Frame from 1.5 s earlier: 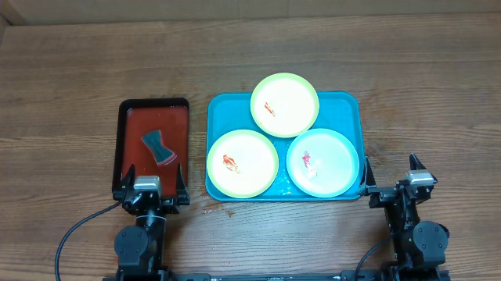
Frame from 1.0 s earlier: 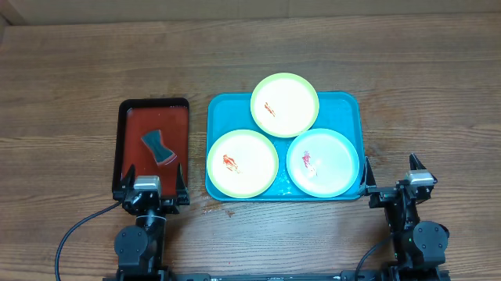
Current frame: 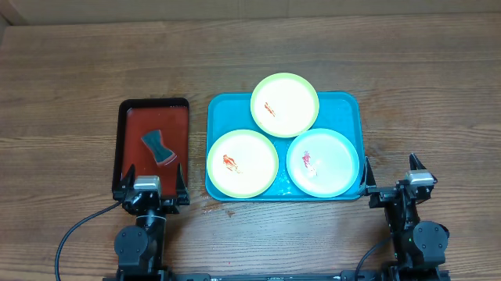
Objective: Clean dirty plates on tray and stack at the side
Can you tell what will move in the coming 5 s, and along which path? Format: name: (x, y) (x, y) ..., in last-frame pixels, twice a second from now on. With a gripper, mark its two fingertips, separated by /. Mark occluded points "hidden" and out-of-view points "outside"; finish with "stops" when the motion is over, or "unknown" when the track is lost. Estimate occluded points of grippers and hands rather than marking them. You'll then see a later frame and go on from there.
robot's left gripper: (135, 166)/(177, 165) (134, 166)/(177, 165) (148, 153)/(191, 162) (132, 144)/(180, 151) (143, 112)/(184, 109) (127, 157)/(162, 137) (133, 151)/(160, 127) (151, 145)/(155, 140) (143, 154)/(168, 130) (165, 146)/(169, 143) (162, 159)/(180, 141)

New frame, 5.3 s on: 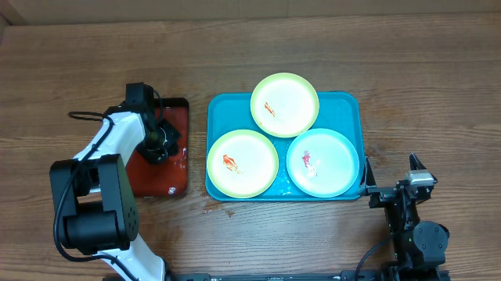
red and green sponge: (163, 145) (164, 148) (166, 149) (166, 151) (160, 139) (154, 133) (158, 139) (202, 151) (237, 162) stops
robot's left gripper: (173, 151)/(174, 151) (146, 161)/(172, 138) (157, 154)/(167, 145) (161, 156)/(171, 147) (161, 151)/(161, 151) (154, 130)/(154, 129) (150, 124)/(150, 124) (242, 149)/(242, 149) (240, 153)/(240, 153) (240, 165)/(241, 165) (242, 155)/(242, 155)
robot's right gripper: (370, 160)/(415, 155) (370, 160)/(415, 155) (370, 160)/(415, 155) (370, 160)/(415, 155) (370, 160)/(415, 155) (370, 160)/(415, 155) (370, 160)/(415, 155) (370, 160)/(415, 155) (370, 160)/(415, 155) (364, 158)/(409, 150) (365, 154)/(414, 139)

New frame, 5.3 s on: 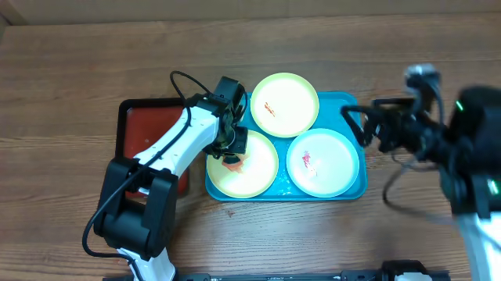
red and green sponge: (233, 158) (233, 158) (233, 158) (233, 159) (234, 159) (239, 160) (246, 165) (238, 159) (229, 155) (235, 170) (235, 170)
robot's left gripper: (234, 152)/(234, 152) (234, 152)/(235, 152) (234, 152)/(235, 152) (234, 152)/(234, 152) (239, 155)/(239, 155) (243, 154)/(243, 154) (253, 161)/(253, 161) (240, 153)/(240, 153) (224, 151)/(224, 151) (239, 167)/(240, 167) (237, 166)/(242, 167)
robot's right gripper: (338, 120)/(368, 109) (292, 142)/(311, 135) (283, 153)/(294, 146) (283, 157)/(292, 149) (283, 158)/(287, 154) (282, 149)/(286, 147) (285, 147)/(285, 146) stops

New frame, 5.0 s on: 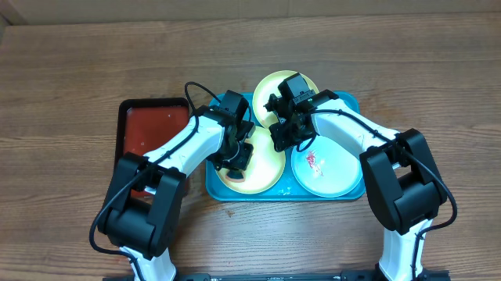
red and green sponge: (235, 170) (234, 171) (236, 172) (234, 166) (231, 158) (232, 153) (233, 149) (229, 141) (220, 128) (210, 115) (173, 118)
yellow plate: (250, 160) (250, 160) (250, 160) (249, 158) (247, 154) (246, 152) (246, 151) (247, 148) (250, 145) (253, 141) (259, 124)
robot's left gripper: (237, 166)/(242, 167) (234, 167)/(240, 169) (237, 169)/(237, 169) (245, 161)/(246, 161) (221, 153)/(221, 153) (245, 159)/(246, 159) (220, 146)/(220, 146) (245, 146)/(245, 146) (233, 147)/(233, 147) (220, 120)/(220, 120) (157, 109)/(158, 109)
robot's right gripper: (287, 144)/(287, 143) (287, 144)/(288, 143) (287, 144)/(288, 143) (287, 143)/(288, 143) (286, 143)/(287, 143) (286, 143)/(287, 143) (287, 142)/(288, 142) (287, 142)/(288, 142) (288, 142)/(288, 142) (292, 140)/(292, 140) (289, 105)/(289, 105)

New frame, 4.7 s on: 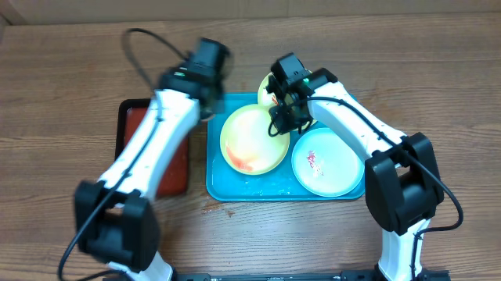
red and green sponge: (206, 110) (151, 124) (153, 124) (153, 124) (153, 124) (153, 124) (153, 124) (154, 123) (154, 123) (158, 118) (212, 108)
yellow plate: (254, 140) (261, 114) (247, 99) (258, 97) (321, 83) (408, 78) (407, 98) stops
yellow plate: (292, 98) (292, 98) (292, 98) (292, 98) (292, 98) (292, 98) (292, 98) (292, 98) (293, 98) (287, 106) (265, 118)
robot's left gripper: (204, 104)/(204, 104) (147, 119)/(148, 118) (148, 119)/(148, 119) (148, 119)/(149, 119) (149, 120)/(149, 119) (149, 119)/(149, 119) (149, 119)/(149, 119) (150, 117)/(150, 117) (151, 117)/(151, 117) (151, 116)/(152, 115) (207, 99)/(207, 99)
robot's right gripper: (293, 127)/(293, 127) (282, 94)/(282, 94) (258, 87)/(258, 87) (258, 97)/(258, 97) (368, 75)/(368, 75) (454, 95)/(454, 95) (439, 111)/(447, 117) (351, 62)/(381, 62) (312, 94)/(336, 79) (323, 93)/(329, 89) (299, 110)/(299, 110)

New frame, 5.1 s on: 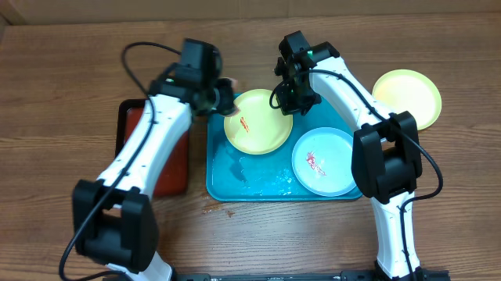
red and green sponge: (229, 105) (260, 121) (253, 130) (250, 122) (265, 128) (252, 114) (257, 118) (239, 128) (193, 103) (174, 116) (165, 127)
yellow plate: (258, 122) (260, 125) (261, 126) (261, 126) (261, 126) (260, 125) (260, 125) (259, 126) (270, 115) (270, 98) (266, 94)
robot's left gripper: (226, 99)/(226, 99) (262, 113)/(262, 113) (244, 129)/(244, 129) (257, 109)/(257, 109) (262, 123)/(262, 123) (230, 117)/(230, 117) (259, 110)/(259, 110) (232, 128)/(232, 128) (195, 97)/(195, 97) (165, 121)/(166, 121) (159, 124)/(159, 124)
robot's right gripper: (298, 111)/(298, 111) (303, 125)/(303, 125) (304, 126)/(304, 126) (304, 126)/(304, 126) (304, 126)/(304, 126) (302, 126)/(302, 126) (302, 126)/(302, 126) (303, 126)/(303, 126) (313, 110)/(313, 110) (299, 79)/(299, 79) (278, 78)/(278, 78)

